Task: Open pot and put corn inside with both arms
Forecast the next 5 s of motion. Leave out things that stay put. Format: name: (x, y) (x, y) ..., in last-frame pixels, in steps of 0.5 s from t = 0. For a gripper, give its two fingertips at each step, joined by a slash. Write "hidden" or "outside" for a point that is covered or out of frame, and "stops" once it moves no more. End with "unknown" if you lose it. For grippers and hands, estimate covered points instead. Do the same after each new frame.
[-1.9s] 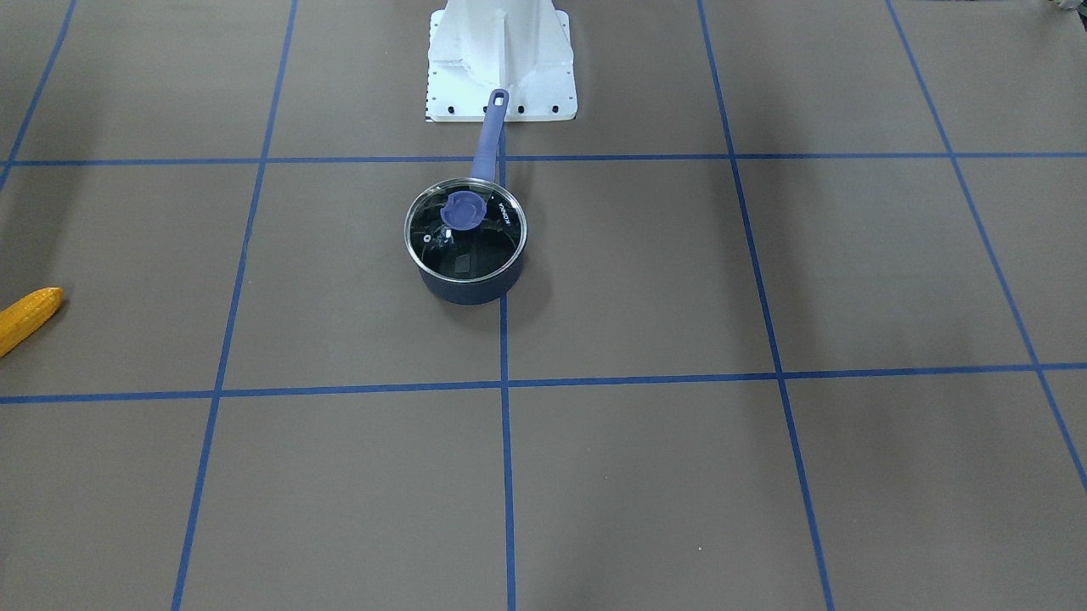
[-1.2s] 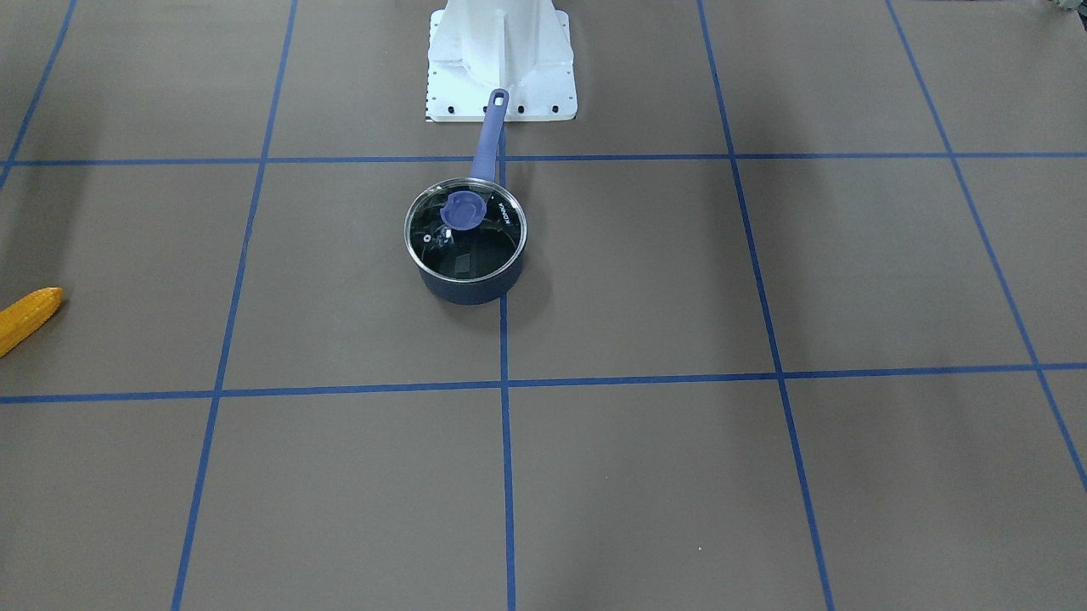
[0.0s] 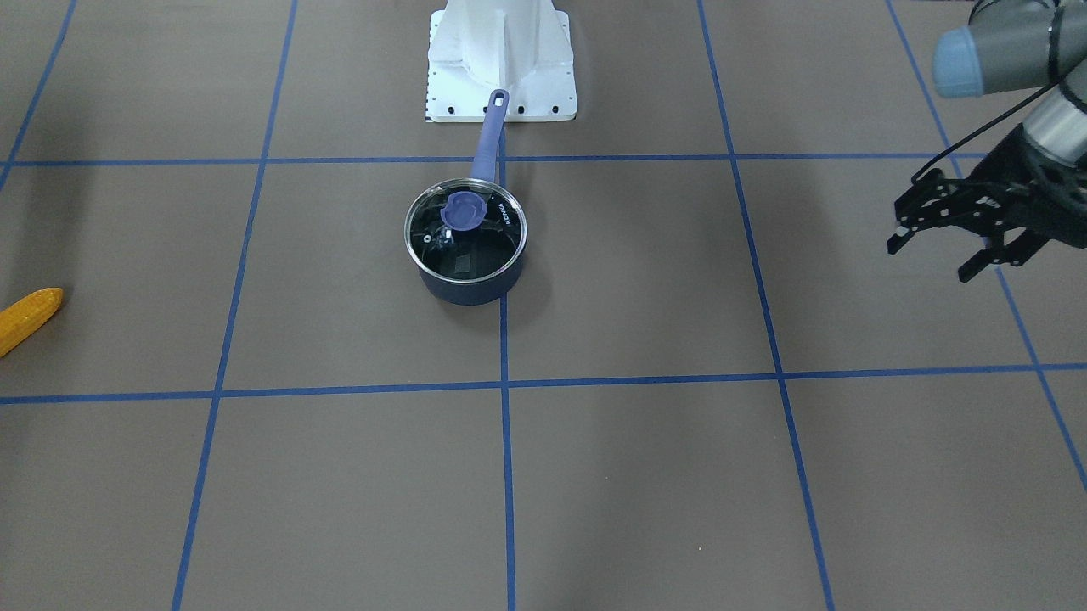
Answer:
glass lid with blue knob: (465, 229) (465, 229) (465, 229) (465, 229) (465, 229) (465, 229) (465, 229) (464, 229) (463, 229) (478, 225) (575, 216)
robot's left gripper: (957, 278)/(889, 252) (735, 262)/(669, 253) (566, 202)/(502, 197) (509, 201)/(444, 197) (500, 213)/(436, 209) (498, 211)/(435, 207) (491, 215)/(429, 207) (492, 222)/(431, 212) (483, 227)/(440, 219) (488, 218)/(444, 209) (624, 212)/(581, 197)

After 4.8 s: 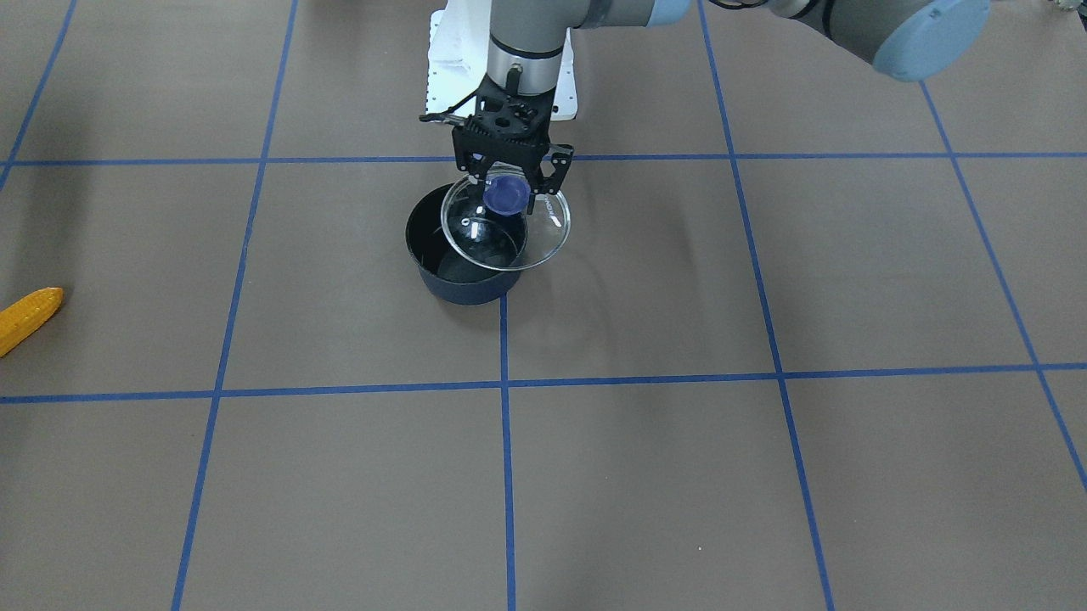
glass lid with blue knob: (504, 217) (712, 215) (818, 226) (870, 245) (923, 264) stops
robot's left gripper: (561, 213)/(518, 200) (745, 213)/(704, 194) (900, 231)/(862, 208) (956, 260)/(921, 236) (960, 265)/(923, 240) (1012, 270)/(956, 238) outside outside outside stops
robot's right gripper: outside outside outside outside outside outside outside outside outside outside (12, 359)/outside

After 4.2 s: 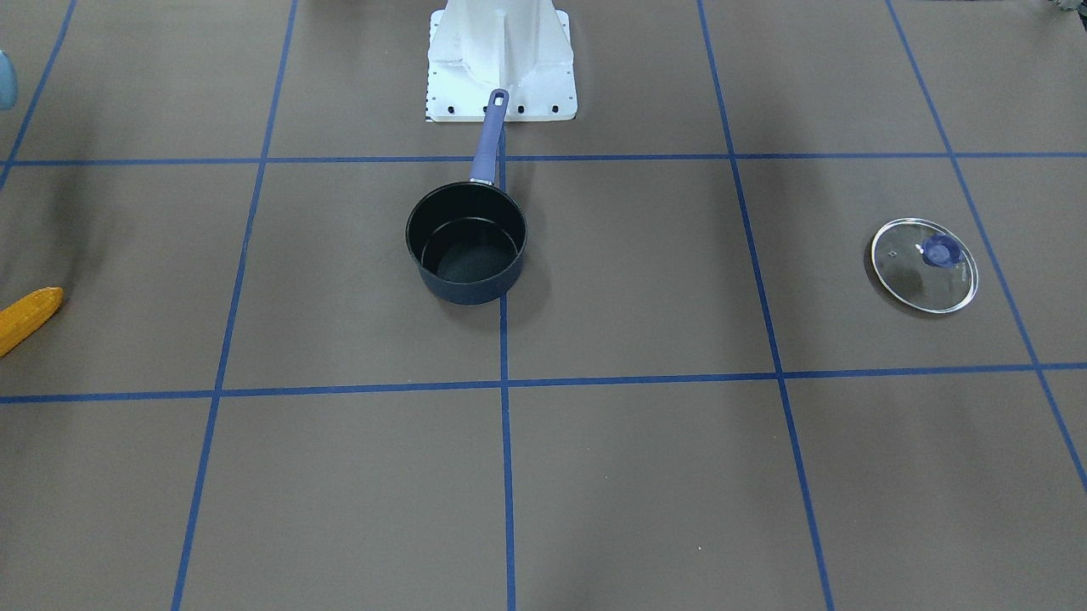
yellow corn cob: (24, 321) (24, 320) (25, 320) (25, 319) (25, 320) (25, 320) (26, 321) (34, 325) (106, 283) (220, 241) (361, 220)
robot's right gripper: outside (7, 359)/outside (13, 358)/outside (19, 351)/outside (3, 336)/outside (13, 349)/outside (20, 352)/outside (27, 356)/(0, 351) (108, 322)/(82, 323) (253, 262)/(229, 266) (447, 230)/(423, 236)

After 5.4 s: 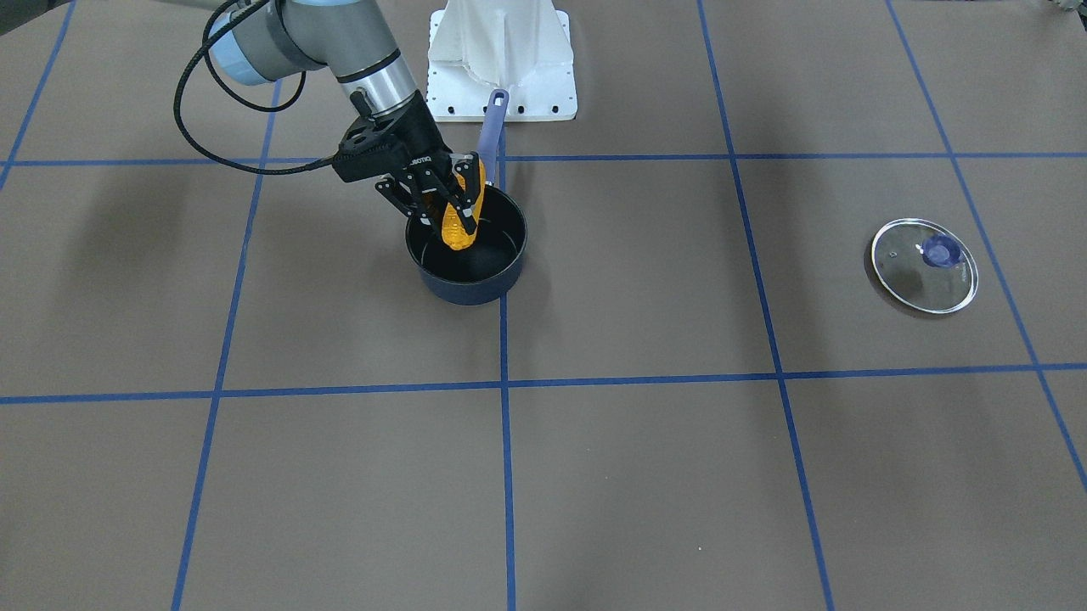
yellow corn cob: (464, 205) (470, 221) (476, 236) (482, 251) stops
robot's right gripper: (477, 234)/(453, 238) (482, 234)/(430, 241) (384, 288)/(317, 292) (95, 329)/(6, 336) outside outside outside outside outside outside outside

